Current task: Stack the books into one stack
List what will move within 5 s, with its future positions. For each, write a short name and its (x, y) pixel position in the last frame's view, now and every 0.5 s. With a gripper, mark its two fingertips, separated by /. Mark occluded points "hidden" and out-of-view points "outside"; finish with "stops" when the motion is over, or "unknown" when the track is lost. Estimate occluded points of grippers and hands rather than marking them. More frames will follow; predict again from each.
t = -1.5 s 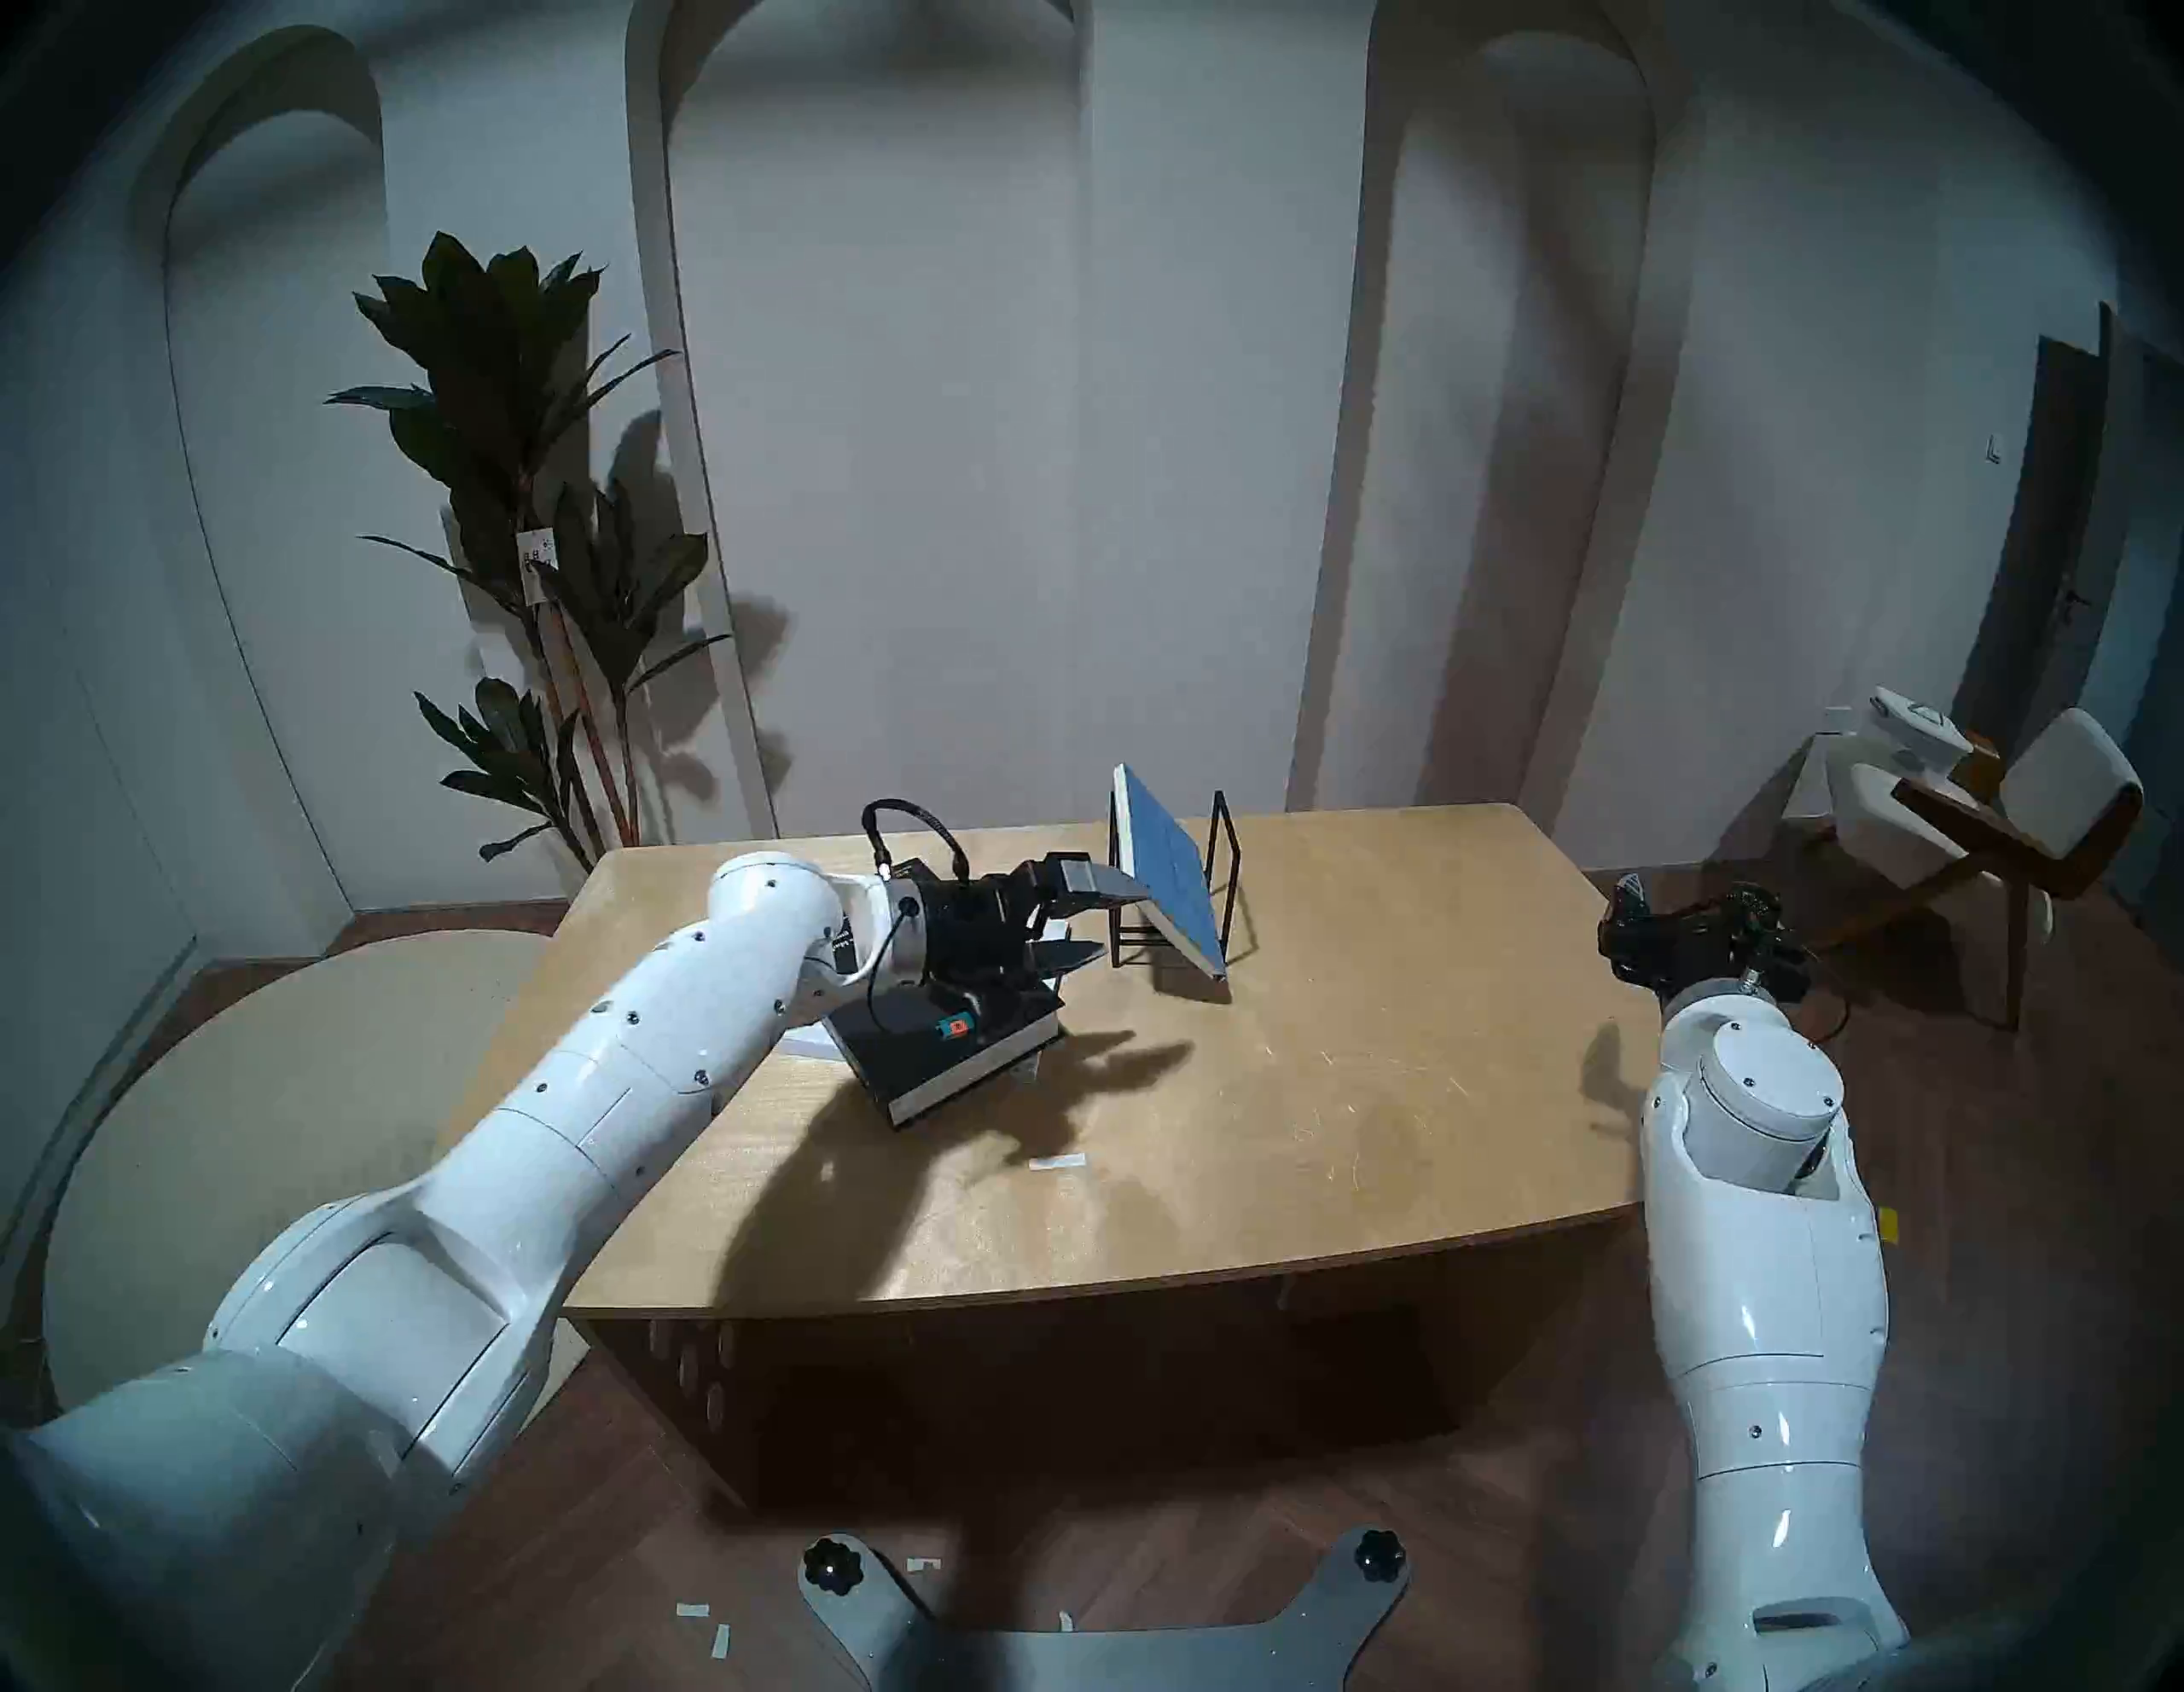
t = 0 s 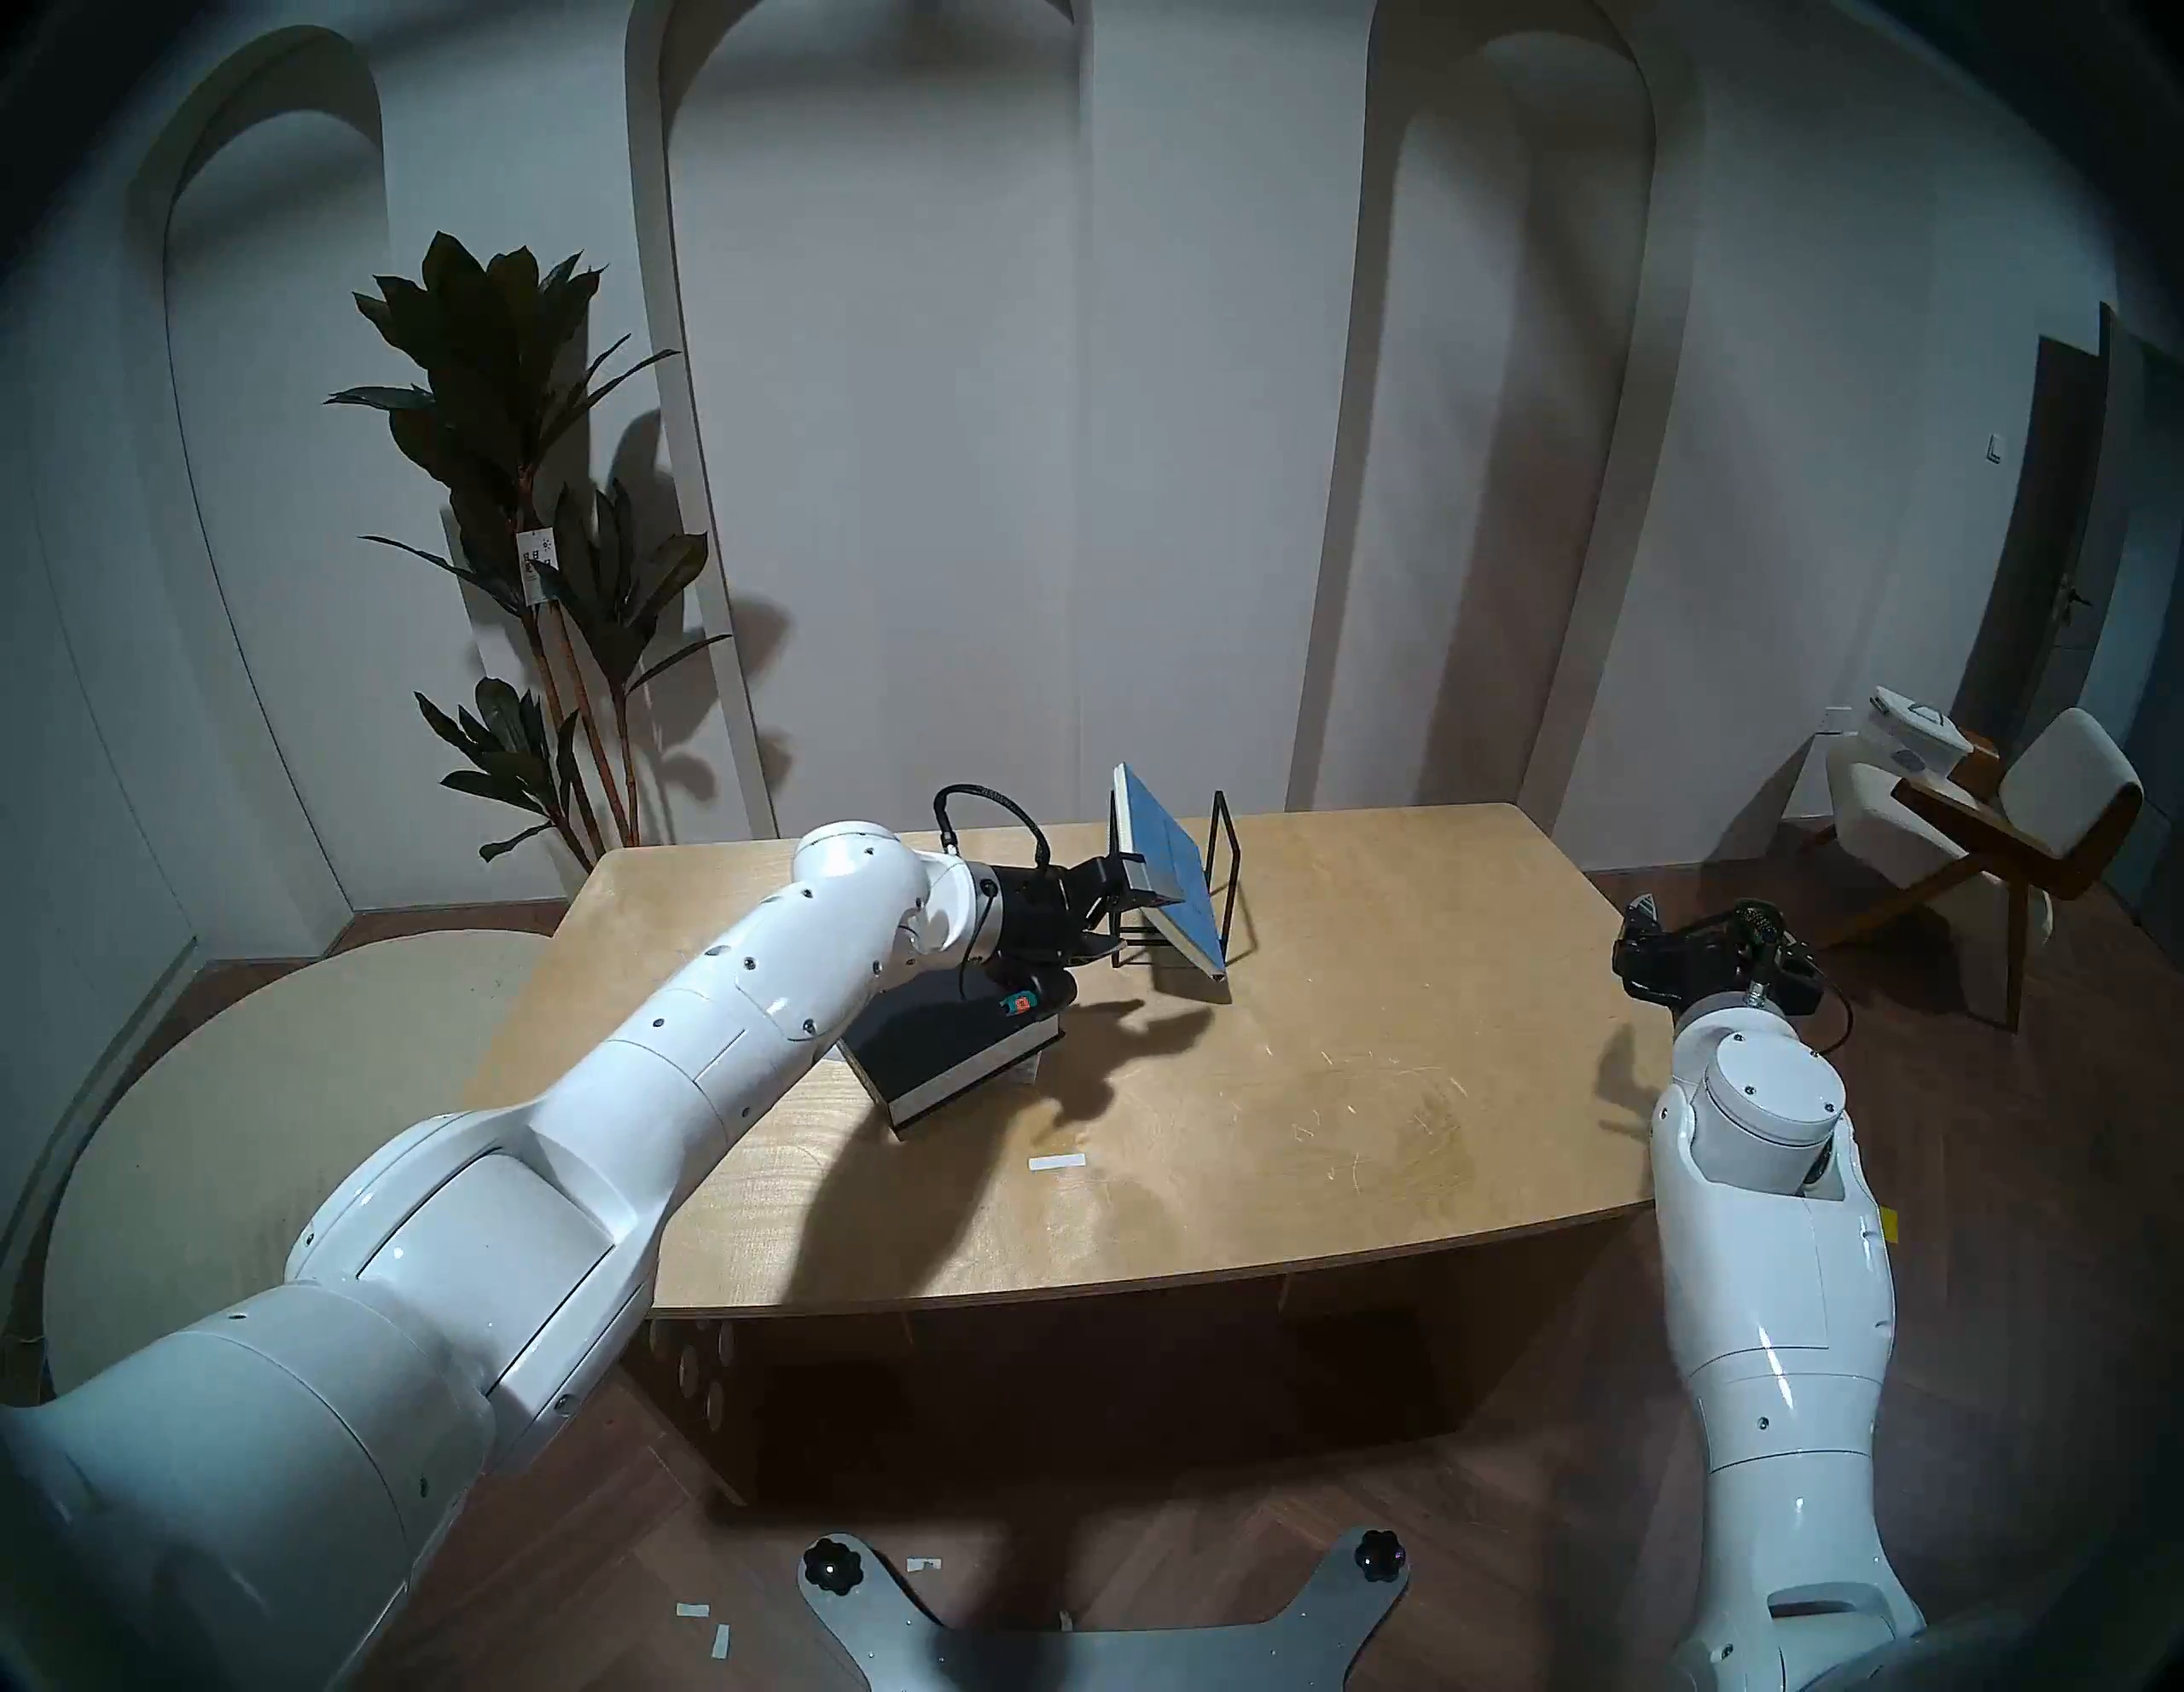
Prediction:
blue book: (1164, 870) (1164, 870) (1164, 870) (1164, 870) (1187, 866) (1187, 839) (1187, 812) (1177, 733) (1092, 696) (1016, 728) (950, 764)
robot's left gripper: (1183, 901)/(1128, 943) (1189, 902)/(1135, 946) (1192, 878)/(1139, 927) (1209, 852)/(1162, 905) (1226, 868)/(1178, 917) (1204, 875)/(1195, 884) (1200, 828)/(1193, 837) (1179, 759)/(1173, 768) (1097, 715)/(1092, 725) (982, 738)/(978, 747) (935, 788)/(932, 797)

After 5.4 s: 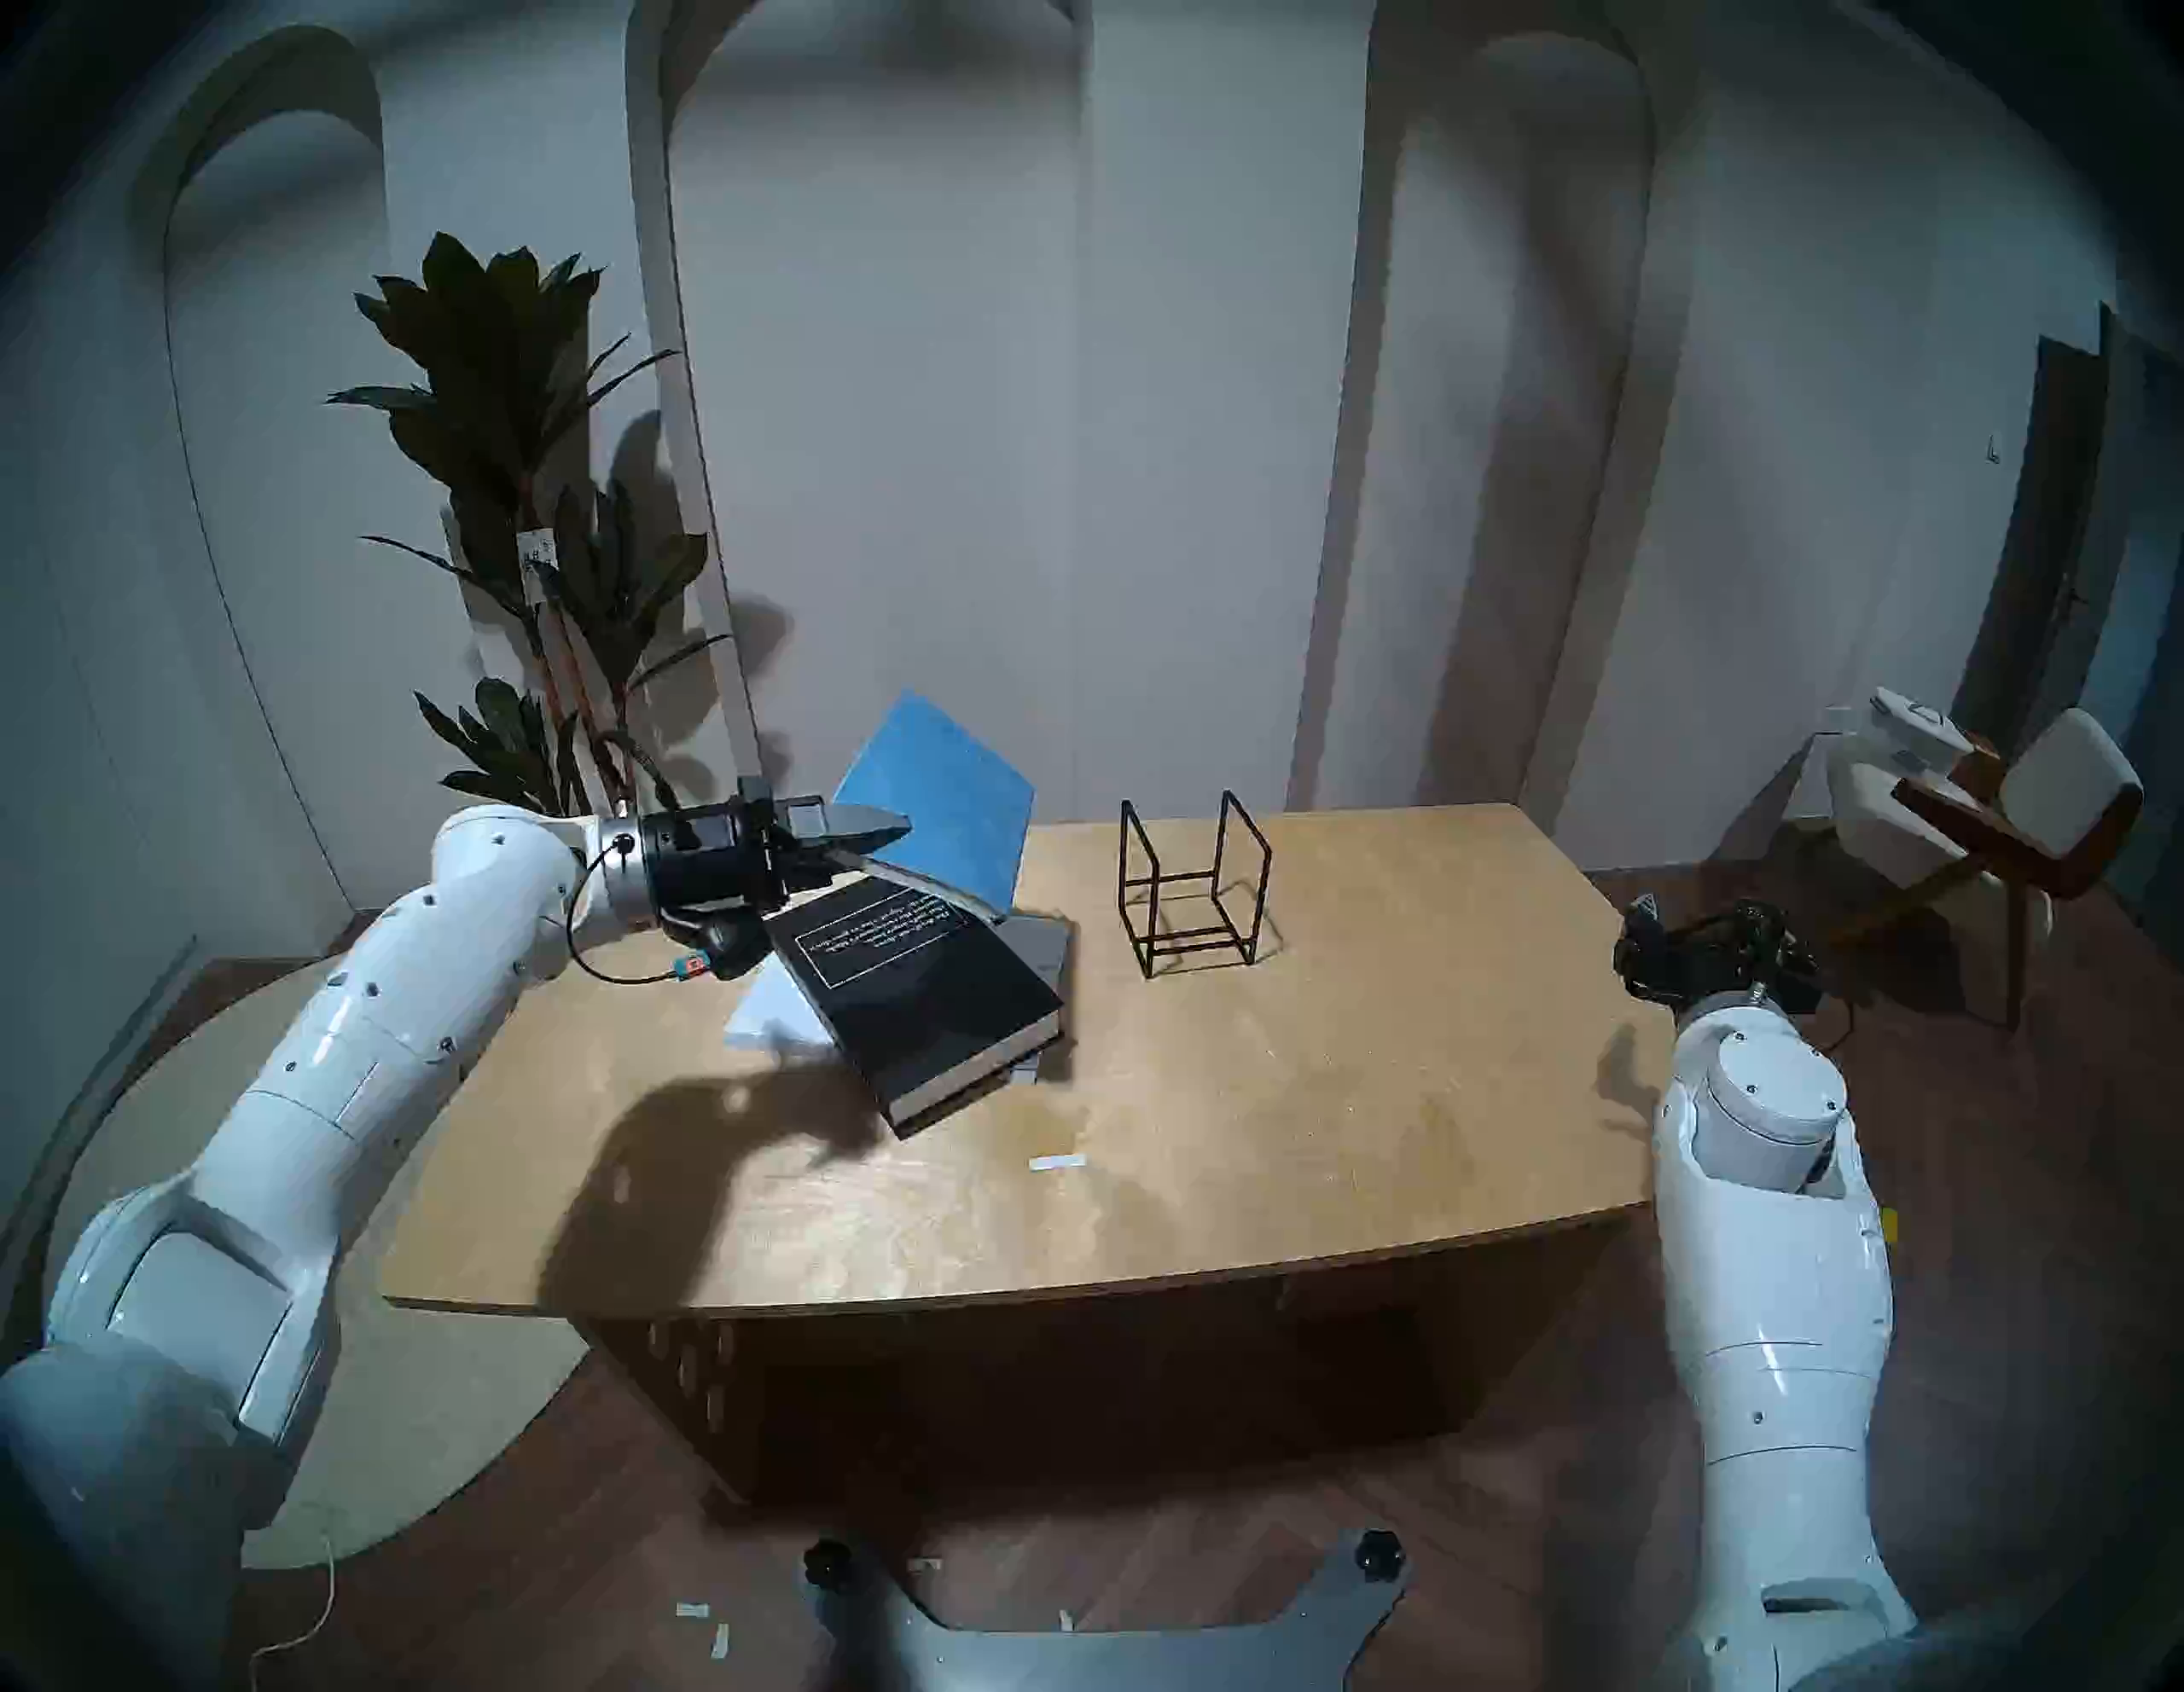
blue book: (928, 805) (887, 832) (900, 876) (893, 907) (889, 939) (895, 950) (891, 942) (880, 935) (880, 934) (880, 914) (884, 935)
robot's left gripper: (910, 825)/(909, 836) (876, 847)/(873, 857) (889, 891)/(886, 902) (886, 917)/(883, 929) (879, 966)/(874, 977) (915, 972)/(862, 1004) (905, 1022)/(844, 1012) (869, 1018)/(817, 977) (815, 1044)/(782, 979) (841, 883)/(803, 842) (809, 814)/(784, 814)

